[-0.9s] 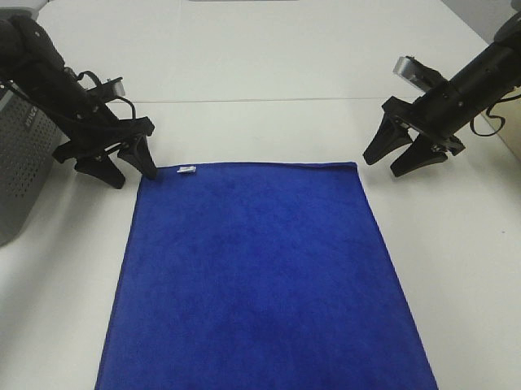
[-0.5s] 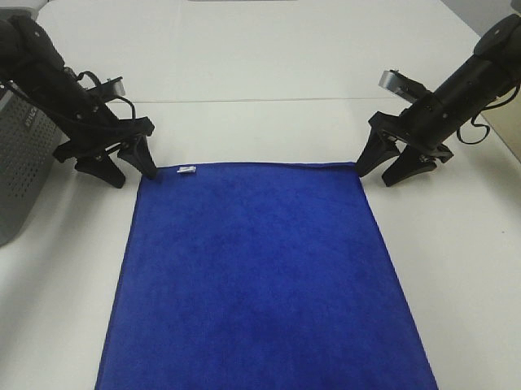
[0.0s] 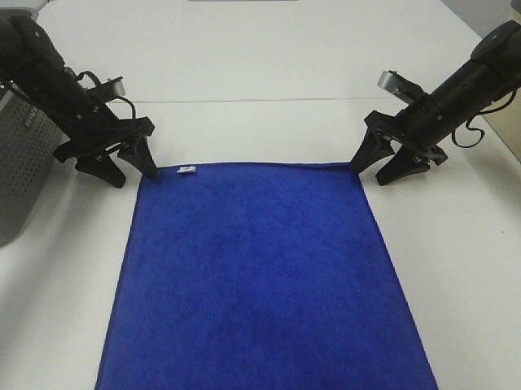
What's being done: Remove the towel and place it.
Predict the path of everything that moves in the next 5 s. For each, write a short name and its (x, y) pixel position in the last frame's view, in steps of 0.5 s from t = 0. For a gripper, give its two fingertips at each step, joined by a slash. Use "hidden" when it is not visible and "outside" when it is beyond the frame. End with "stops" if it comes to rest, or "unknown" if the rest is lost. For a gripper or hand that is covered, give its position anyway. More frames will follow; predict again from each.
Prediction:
blue towel: (262, 286) (262, 286) (262, 285) (262, 281) (268, 263) (273, 248) (274, 243) (274, 248) (274, 254) (274, 257) (274, 260)
left gripper: (121, 186)/(153, 176) (159, 181)/(191, 175) (178, 180)/(183, 176) (181, 155)/(186, 151) (192, 111)/(198, 106) (202, 73)/(207, 67) (201, 71)/(206, 66) (202, 88)/(207, 83) (203, 102)/(207, 98) (202, 105)/(207, 101) (195, 92)/(200, 86)
right gripper: (353, 171)/(380, 184) (327, 168)/(352, 181) (323, 177)/(327, 181) (324, 158)/(328, 163) (324, 108)/(330, 117) (324, 65)/(331, 76) (322, 58)/(328, 67) (321, 69)/(327, 77) (320, 85)/(327, 93) (319, 84)/(327, 93) (324, 82)/(331, 92)

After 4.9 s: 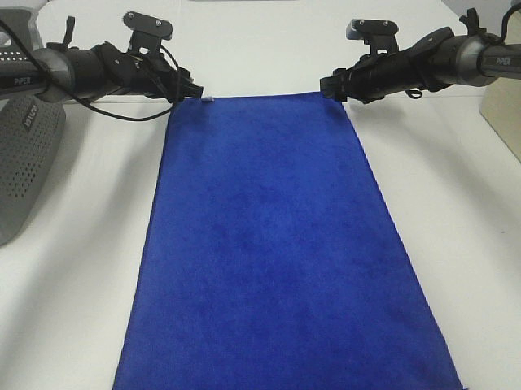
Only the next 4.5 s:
left gripper: (198, 97)/(203, 90) (176, 61)/(184, 61) (163, 39)/(173, 44) outside outside outside outside outside outside outside
right gripper: (321, 83)/(324, 93) (346, 79)/(375, 85) (361, 76)/(405, 80) outside outside outside outside outside outside outside

